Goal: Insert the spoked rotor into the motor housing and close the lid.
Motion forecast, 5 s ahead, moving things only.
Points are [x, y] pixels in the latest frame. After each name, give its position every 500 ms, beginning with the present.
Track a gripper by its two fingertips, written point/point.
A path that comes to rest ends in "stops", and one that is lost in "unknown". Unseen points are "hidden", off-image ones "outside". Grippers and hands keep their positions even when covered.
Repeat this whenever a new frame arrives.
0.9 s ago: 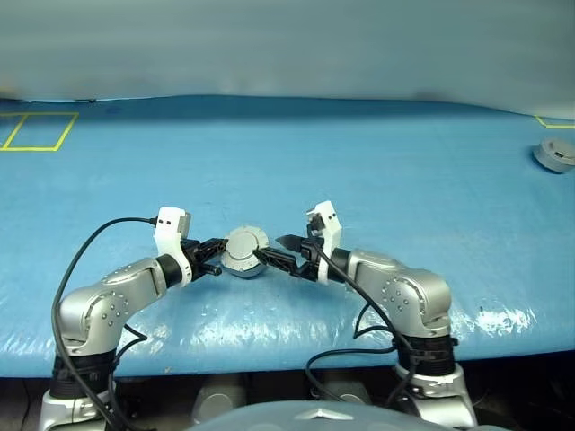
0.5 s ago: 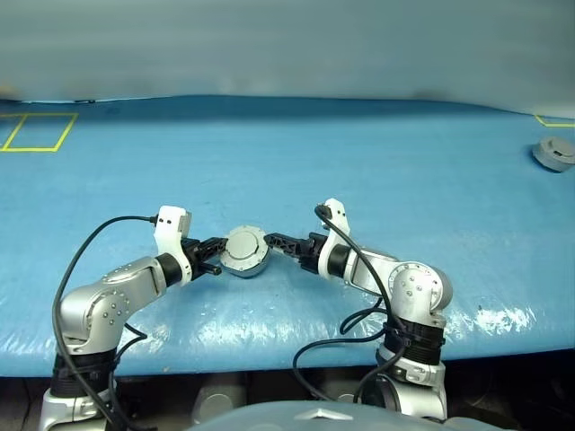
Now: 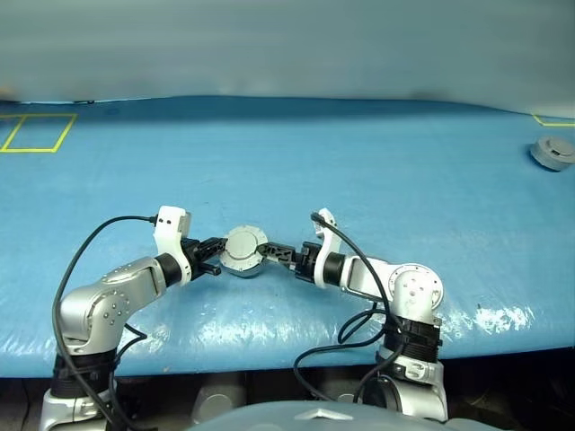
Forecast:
round gray motor housing with lid: [244, 251] [242, 251] [242, 254] [243, 260] [237, 241] [222, 209] [211, 212] [201, 217] [190, 219] [190, 188] [208, 166]
left gripper: [228, 241]/[226, 260] [226, 241]/[224, 260] [226, 242]/[223, 261] [207, 227]/[202, 245] [191, 217]/[188, 241] [210, 219]/[217, 242] [204, 213]/[216, 235] [198, 209]/[207, 231] [194, 205]/[199, 228] [197, 174]/[198, 195] [217, 154]/[216, 173]
right gripper: [256, 248]/[260, 257] [254, 246]/[258, 257] [255, 253]/[258, 263] [258, 263]/[260, 272] [252, 244]/[255, 255] [238, 214]/[242, 227] [228, 217]/[233, 229] [237, 237]/[249, 240] [251, 259]/[271, 251] [254, 276]/[281, 256] [258, 270]/[287, 248]

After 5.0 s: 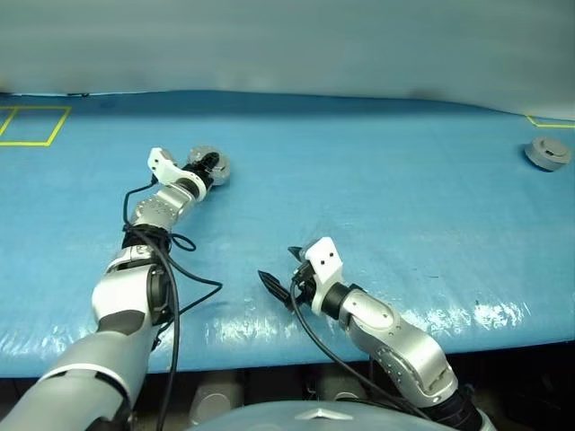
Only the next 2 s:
round gray motor housing with lid: [208, 166] [203, 184] [202, 192] [207, 188] [208, 185]
left gripper: [217, 154]/[216, 173] [212, 182]/[202, 202] [209, 229]/[187, 243] [203, 246]/[168, 243] [202, 243]/[163, 232]
right gripper: [258, 270]/[287, 248] [258, 283]/[287, 261] [258, 293]/[284, 271] [269, 271]/[299, 251] [281, 251]/[315, 232]

